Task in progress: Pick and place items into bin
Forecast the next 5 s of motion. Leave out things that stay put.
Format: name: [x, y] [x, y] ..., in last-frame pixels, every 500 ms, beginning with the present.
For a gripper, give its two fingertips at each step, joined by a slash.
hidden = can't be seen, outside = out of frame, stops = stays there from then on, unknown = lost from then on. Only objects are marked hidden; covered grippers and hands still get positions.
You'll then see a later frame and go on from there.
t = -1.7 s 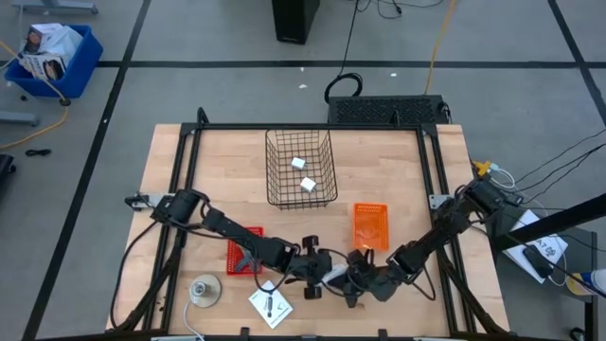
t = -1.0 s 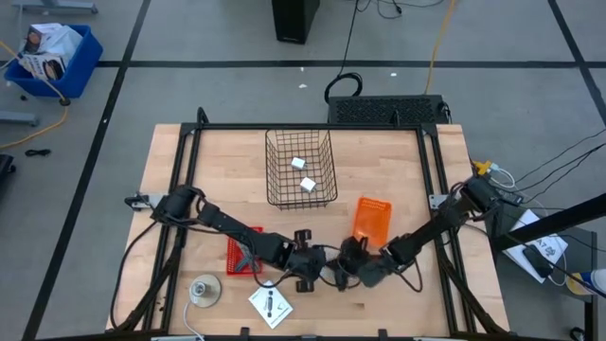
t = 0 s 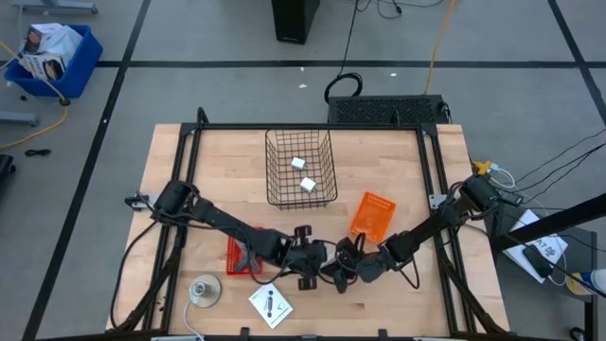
orange plastic basket: [373, 217] [373, 217] [373, 217] [373, 217] [373, 217] [373, 217] [373, 217] [373, 217] [373, 217] [379, 222] [386, 226]
white packet: [325, 262] [325, 262] [326, 262] [326, 260] [326, 260] [325, 260] [324, 260] [325, 260] [336, 259] [352, 239] [368, 220]
robot's right gripper: [320, 271]/[320, 270] [317, 277]/[318, 276] [319, 285]/[320, 284] [322, 286]/[322, 285] [328, 266]/[328, 262] [329, 262]/[326, 244] [331, 260]/[327, 245] [330, 257]/[330, 255] [343, 256]/[343, 254] [372, 227]/[373, 226] [383, 213]/[384, 213]

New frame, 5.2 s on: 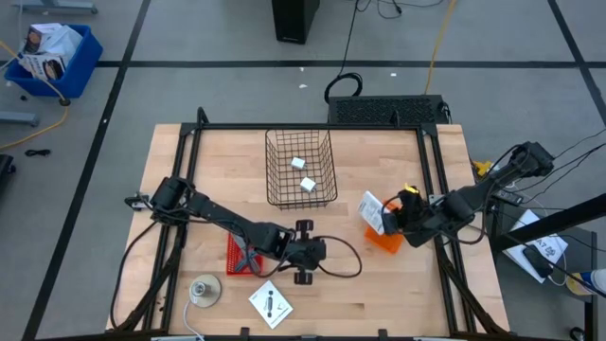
white packet: [374, 212] [378, 219] [383, 226] [387, 231] [389, 231] [392, 231] stops
robot's left gripper: [320, 251]/[320, 253] [323, 252]/[323, 254] [324, 249]/[324, 251] [324, 246]/[324, 248] [321, 249]/[321, 251] [321, 249]/[321, 251] [321, 249]/[321, 251] [307, 255]/[307, 257] [306, 273]/[306, 275] [305, 274]/[305, 276] [293, 295]/[293, 297]
robot's right gripper: [383, 213]/[385, 212] [407, 212]/[408, 210] [411, 227]/[412, 225] [397, 229]/[398, 225] [404, 227]/[405, 224] [401, 234]/[404, 225] [402, 235]/[406, 221] [357, 241]/[354, 230] [387, 263]/[372, 247] [364, 256]/[357, 241] [347, 242]/[347, 242]

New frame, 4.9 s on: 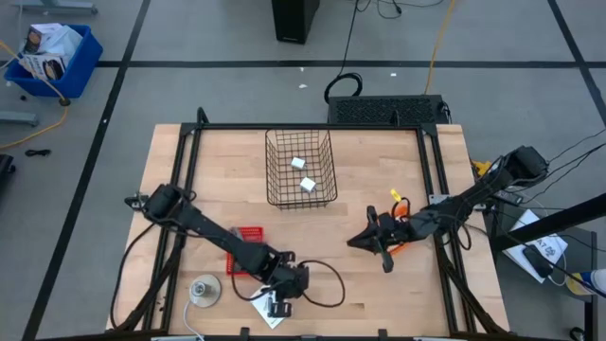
white packet: [271, 304] [271, 304] [271, 304] [282, 295] [293, 286] [304, 277] [307, 273] [310, 271] [313, 267] [315, 265] [317, 264]
robot's left gripper: [295, 292]/[295, 294] [281, 307]/[281, 309] [275, 309]/[275, 312] [271, 310]/[271, 313] [278, 300]/[278, 302] [303, 278]/[302, 280] [306, 275]/[306, 277] [304, 281]/[303, 283] [299, 272]/[299, 274] [300, 271]/[300, 273] [307, 268]/[307, 270]
robot's right gripper: [347, 244]/[347, 243] [345, 236]/[345, 236] [343, 232]/[343, 232] [343, 233]/[343, 233] [343, 233]/[343, 233] [343, 233]/[343, 233] [344, 238]/[344, 238] [336, 257]/[336, 257] [335, 266]/[335, 266] stops

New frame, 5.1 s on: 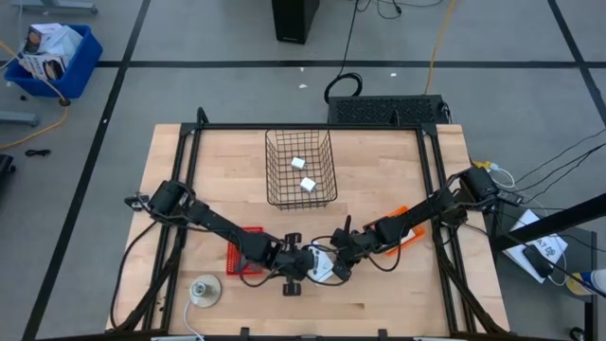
robot's left gripper: [307, 267]/[307, 269] [302, 268]/[302, 269] [302, 269]/[302, 271] [304, 269]/[304, 271] [305, 269]/[306, 271] [306, 269]/[306, 271] [308, 268]/[308, 270] [308, 268]/[309, 270] [309, 268]/[309, 270] [307, 267]/[308, 269] [294, 280]/[294, 282]
robot's right gripper: [335, 265]/[335, 265] [327, 269]/[327, 269] [318, 272]/[318, 272] [310, 265]/[310, 265] [312, 271]/[312, 271] [314, 275]/[315, 270] [310, 272]/[311, 265] [309, 273]/[309, 265] [314, 271]/[315, 263] [317, 261]/[321, 252] [309, 264]/[315, 255]

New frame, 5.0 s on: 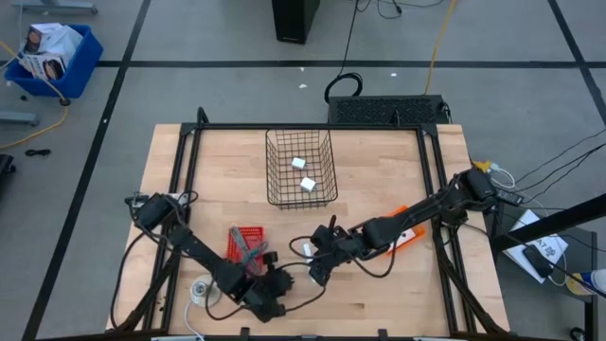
white packet: [311, 263] [316, 263] [324, 263] [324, 263] [323, 261] [323, 260] [322, 262] [321, 263] [319, 266] [315, 271] [313, 274]
robot's left gripper: [294, 280]/[294, 282] [292, 280]/[292, 282] [298, 269]/[298, 271] [315, 259]/[315, 261] [312, 257]/[312, 259] [305, 257]/[306, 259] [304, 259]/[304, 261] [303, 260]/[304, 262] [302, 269]/[302, 271] stops
robot's right gripper: [309, 264]/[315, 255] [304, 262]/[310, 254] [312, 261]/[317, 253] [338, 265]/[344, 257] [339, 266]/[345, 259] [339, 263]/[344, 259] [336, 266]/[341, 262] [330, 267]/[334, 263] [334, 264]/[339, 260] [321, 274]/[326, 269] [313, 274]/[317, 269]

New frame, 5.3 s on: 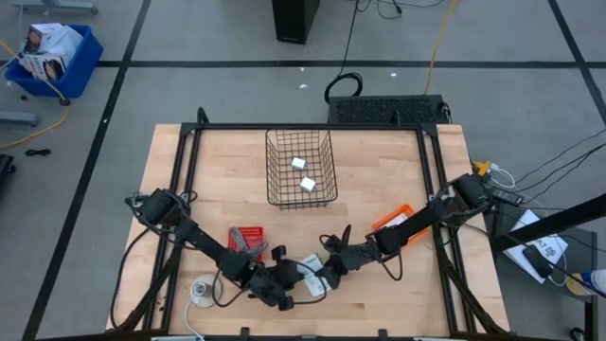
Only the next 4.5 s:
white packet: [314, 275] [354, 252] [387, 234] [393, 234] [393, 233] stops
robot's left gripper: [301, 275]/[301, 277] [302, 279]/[303, 281] [310, 276]/[310, 278] [315, 266]/[315, 268] [314, 269]/[314, 271] [314, 270]/[314, 272] [314, 268]/[315, 270] [314, 271]/[314, 273] [313, 271]/[313, 273] [287, 252]/[286, 254]
robot's right gripper: [315, 274]/[316, 272] [351, 265]/[352, 263] [396, 232]/[397, 230] [405, 223]/[404, 219] [400, 221]/[400, 217] [402, 230]/[398, 214] [405, 223]/[399, 204] [387, 240]/[382, 219] [353, 275]/[345, 250] [367, 263]/[359, 239]

